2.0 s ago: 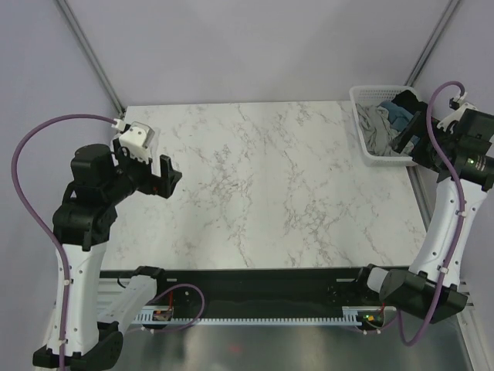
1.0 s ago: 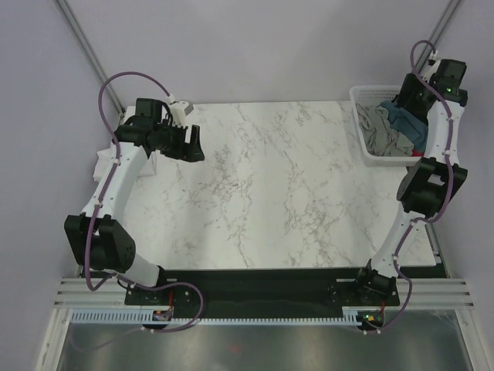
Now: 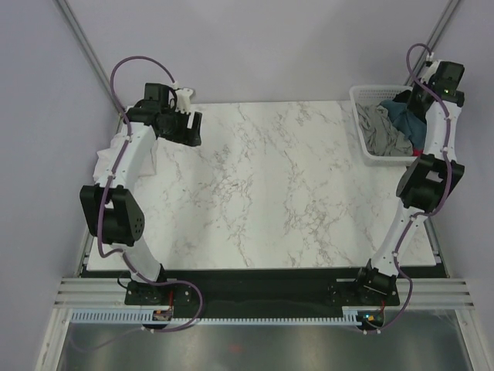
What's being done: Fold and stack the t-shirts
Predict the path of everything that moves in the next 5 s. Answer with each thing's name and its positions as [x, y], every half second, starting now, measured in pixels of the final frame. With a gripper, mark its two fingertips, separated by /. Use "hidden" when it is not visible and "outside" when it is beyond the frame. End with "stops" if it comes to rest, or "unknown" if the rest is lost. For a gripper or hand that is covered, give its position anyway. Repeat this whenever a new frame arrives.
blue t-shirt: [408, 124] [378, 119] [347, 115] [314, 132] [257, 199] stops
grey t-shirt: [381, 134] [354, 151] [327, 167] [327, 167] [327, 167] [327, 167] [329, 164] [346, 132] [383, 92] [378, 109] [395, 114]
robot's left gripper: [181, 137]/[200, 143] [175, 127]/[196, 133] [174, 141]/[196, 148] [165, 160]/[187, 164] [158, 162]/[180, 164] [162, 166]/[183, 167] [163, 161]/[183, 161] [178, 162]/[195, 163] [190, 157]/[207, 159] [196, 156]/[213, 159] [199, 155]/[216, 159]
robot's right gripper: [407, 107]/[407, 107] [391, 62]/[391, 62] [348, 70]/[348, 70] [335, 42]/[335, 42] [297, 106]/[313, 98] [308, 157]/[325, 150] [322, 153]/[322, 153] [403, 63]/[403, 63] [450, 36]/[450, 36] [477, 48]/[477, 48] [482, 27]/outside

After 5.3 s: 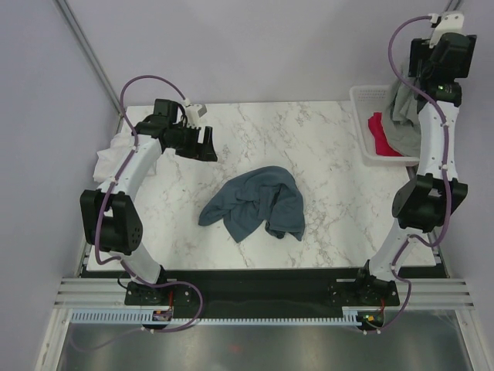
blue t-shirt: [258, 202] [258, 202] [258, 202] [258, 202] [270, 188] [279, 175] [282, 171] [282, 169] [276, 137] [276, 143] [276, 184]
grey t-shirt: [406, 117] [390, 127] [385, 130] stops
robot's left gripper: [200, 155]/[217, 159] [204, 158]/[221, 163] [203, 191]/[221, 194] [205, 193]/[222, 196] [206, 153]/[206, 153] [212, 177]/[228, 183] [234, 194]/[247, 201] [244, 189]/[244, 189] [224, 127]/[224, 127] [194, 121]/[194, 121] [196, 136]/[196, 136]
robot's right gripper: [424, 60]/[459, 59] [324, 119]/[340, 118] [291, 183]/[303, 174] [289, 189]/[294, 185] [299, 152]/[299, 152] [306, 140]/[306, 140] [304, 144]/[304, 144] [305, 143]/[305, 143] [318, 106]/[318, 106] [331, 118]/[331, 118] [327, 134]/[327, 134]

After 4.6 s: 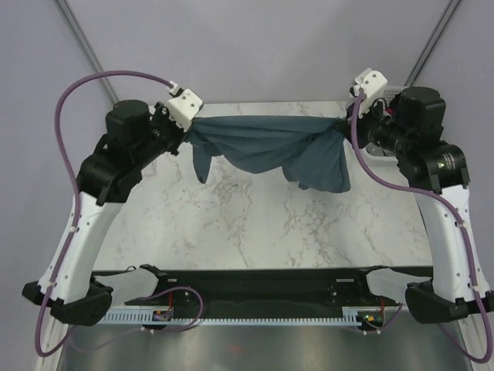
blue t-shirt: [276, 147] [276, 194] [277, 198] [279, 201] [279, 201] [279, 201] [279, 201] [280, 199] [281, 196] stops
robot's left gripper: [187, 122]/[187, 122] [206, 149]/[206, 149] [188, 128]/[208, 141] [186, 147]/[206, 160] [199, 157]/[217, 167] [200, 157]/[219, 167] [201, 158]/[220, 167] [202, 159]/[220, 168] [202, 160]/[220, 169] [196, 168]/[214, 176] [193, 169]/[211, 176]
robot's right gripper: [336, 122]/[336, 122] [312, 142]/[312, 142] [301, 139]/[313, 133] [306, 177]/[314, 171] [305, 204]/[310, 203] [307, 206]/[313, 204] [309, 206]/[309, 206] [307, 140]/[307, 140] [323, 134]/[323, 134] stops

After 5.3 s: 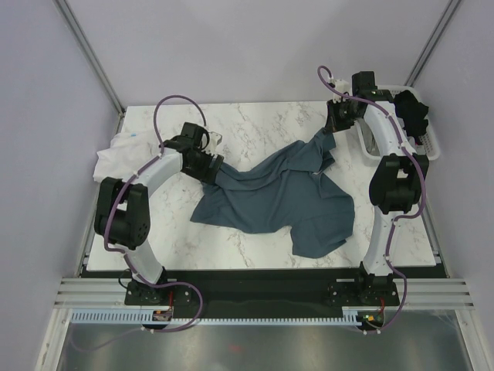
blue t-shirt: [281, 195] [281, 195] [281, 195] [281, 195] [281, 195] [281, 195] [281, 195] [281, 194] [278, 188] [274, 174] [275, 162]
robot's left gripper: [196, 174]/[214, 182] [200, 178]/[218, 186] [200, 179]/[218, 188] [201, 179]/[218, 187] [201, 178]/[218, 187] [201, 178]/[218, 187] [207, 177]/[212, 179] [207, 176]/[207, 176] [201, 145]/[201, 145] [194, 117]/[194, 117] [169, 107]/[169, 107]
robot's right gripper: [325, 132]/[325, 132] [330, 133]/[330, 133] [330, 133]/[330, 133] [330, 133]/[330, 133] [330, 133]/[330, 133] [331, 133]/[331, 133] [331, 133]/[331, 133] [331, 133]/[331, 133] [338, 122]/[338, 122] [359, 97]/[359, 97] [393, 80]/[393, 80]

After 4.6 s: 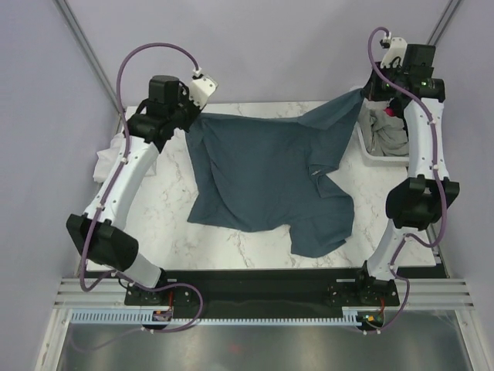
blue t-shirt: [274, 170] [276, 159] [312, 189] [296, 203] [272, 210] [267, 192] [262, 177] stops
robot's left gripper: [192, 112]/[192, 112] [157, 116]/[157, 116] [107, 139]/[107, 139] [170, 134]/[170, 134] [194, 156]/[194, 156] [193, 114]/[193, 114] [187, 110]/[194, 121] [177, 99]/[193, 109] [187, 119]/[199, 121] [192, 124]/[202, 124] [190, 124]/[200, 124]
robot's right gripper: [362, 92]/[362, 92] [410, 92]/[410, 92] outside [432, 40]/[432, 40] [343, 120]/[343, 120] [331, 105]/[331, 105] [335, 92]/[335, 92] [332, 92]/[332, 92] [325, 98]/[325, 98] stops

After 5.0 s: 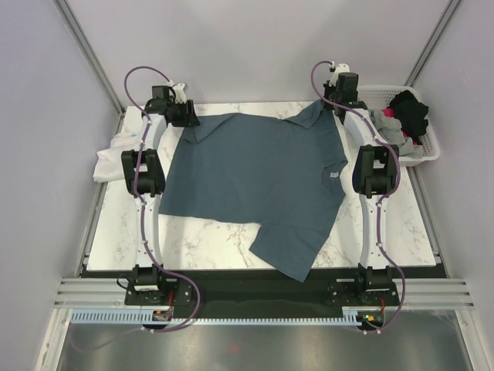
blue t-shirt: [262, 177] [262, 177] [262, 177] [262, 177] [262, 177] [262, 177] [262, 175] [264, 173] [279, 178] [307, 188] [308, 223]
robot's left gripper: [190, 124]/[200, 124] [191, 122]/[198, 122] [190, 122]/[198, 122] [198, 123]/[205, 123] [193, 125]/[201, 125] [197, 125]/[199, 125] [196, 120]/[196, 120] [186, 101]/[187, 101] [179, 124]/[179, 124] [153, 139]/[153, 139] [101, 172]/[101, 172]
robot's right gripper: [324, 101]/[324, 101] [317, 102]/[317, 102] [318, 97]/[318, 97] [321, 95]/[321, 95] [322, 94]/[322, 94] [321, 93]/[321, 93] [324, 92]/[324, 92] [346, 86]/[346, 86] [362, 90]/[362, 90] [394, 104]/[394, 104] outside

